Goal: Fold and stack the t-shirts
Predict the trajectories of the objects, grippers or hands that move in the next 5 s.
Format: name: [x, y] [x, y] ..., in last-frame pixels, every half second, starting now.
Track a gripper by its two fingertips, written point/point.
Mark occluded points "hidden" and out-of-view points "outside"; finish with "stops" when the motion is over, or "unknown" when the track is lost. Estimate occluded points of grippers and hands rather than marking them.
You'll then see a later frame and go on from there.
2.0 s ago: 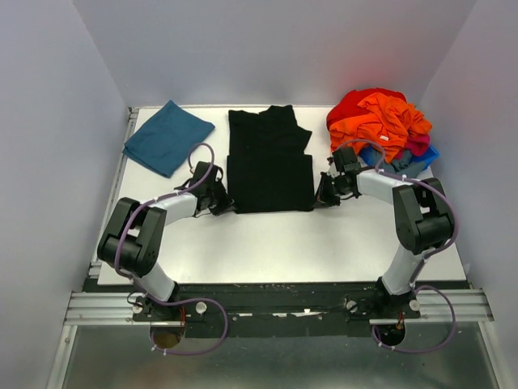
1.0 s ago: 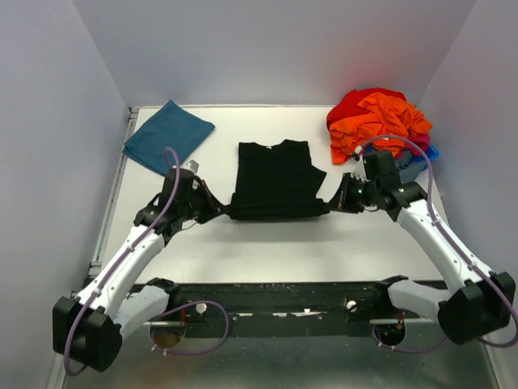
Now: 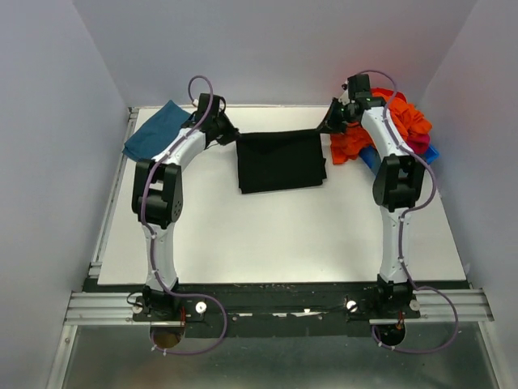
black t-shirt: [280, 161] [280, 161] [280, 161] [280, 161] [278, 163] [281, 208] stops
robot's left gripper: [239, 136]/[239, 135] [227, 149]/[237, 142] [235, 156]/[240, 153] [238, 154]/[238, 154] [239, 157]/[239, 157] [236, 201]/[236, 201] [225, 205]/[242, 198] [234, 194]/[246, 189] [200, 184]/[215, 173] [178, 184]/[183, 168] [166, 181]/[168, 168]
robot's right gripper: [317, 131]/[318, 132] [311, 142]/[324, 149] [313, 151]/[326, 156] [311, 165]/[323, 169] [317, 178]/[317, 178] [320, 218]/[328, 220] [314, 186]/[328, 190] [310, 186]/[321, 190] stops

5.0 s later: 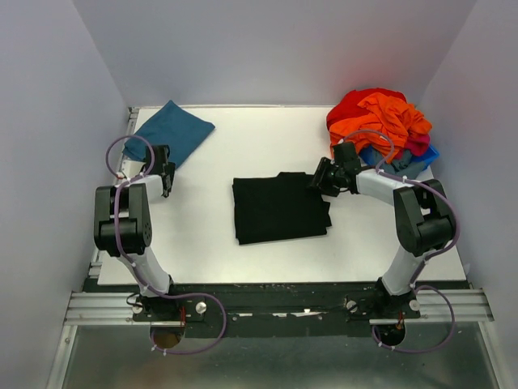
folded teal t-shirt: [168, 138] [168, 147] [172, 176] [171, 191] stops
robot's left gripper: [166, 182]/[169, 168] [166, 172]/[166, 172] [171, 214]/[171, 214] [150, 242]/[158, 218] [192, 215]/[210, 200] [221, 199]/[239, 189] [235, 189]/[247, 181] [244, 181]/[244, 181] [242, 187]/[242, 187] [245, 191]/[245, 191] [245, 190]/[245, 190]
robot's right gripper: [308, 186]/[318, 191] [308, 186]/[318, 191] [308, 186]/[318, 191] [307, 186]/[318, 192] [307, 185]/[322, 192] [309, 184]/[322, 190] [309, 184]/[319, 188] [311, 184]/[311, 184] [317, 188]/[317, 188] [312, 189]/[326, 194] [303, 191]/[313, 194]

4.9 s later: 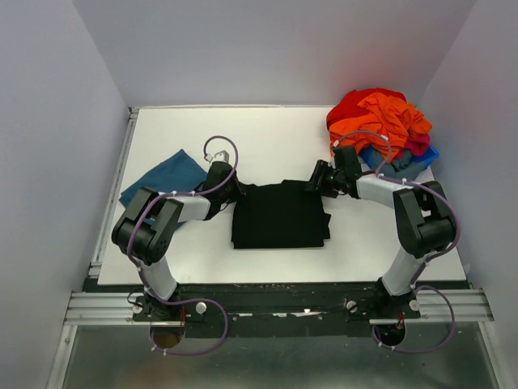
black t-shirt: [279, 216] [277, 218] [267, 214] [237, 197] [206, 189] [192, 193] [180, 196] [176, 194] [169, 191] stops
robot's left gripper: [245, 190]/[245, 190] [244, 190]/[244, 190] [233, 192]/[233, 192] [188, 186]/[188, 186] [141, 196]/[141, 196] [125, 200]/[125, 200] [123, 198]/[123, 198] [117, 191]/[117, 191] [116, 187]/[116, 187] [108, 190]/[116, 169] [126, 198]/[130, 191]
robot's right gripper: [304, 190]/[315, 193] [304, 192]/[304, 192] [299, 187]/[299, 187] [265, 158]/[265, 158] [221, 157]/[221, 157] [205, 156]/[205, 156] [199, 157]/[199, 157] [191, 152]/[191, 152] [183, 144]/[183, 144] [186, 133]/[200, 134] [193, 160]/[193, 160]

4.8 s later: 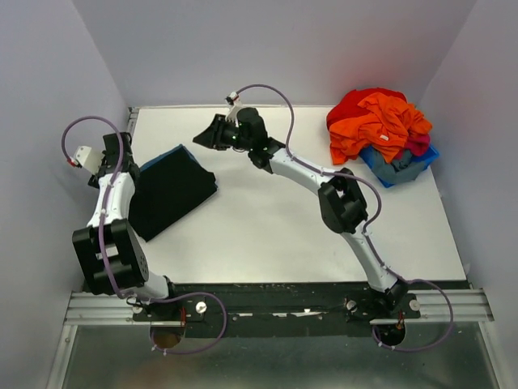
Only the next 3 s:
robot's left gripper: [115, 189]/[122, 174] [134, 198]/[134, 198] [132, 190]/[133, 189] [164, 167]/[164, 166] [185, 157]/[185, 157] [213, 154]/[218, 150] [229, 200]/[251, 198]
robot's right gripper: [193, 143]/[196, 143] [192, 185]/[192, 185] [202, 188]/[202, 188] [230, 172]/[230, 172] [277, 186]/[277, 186] [302, 193]/[324, 193] [316, 204]/[341, 205]

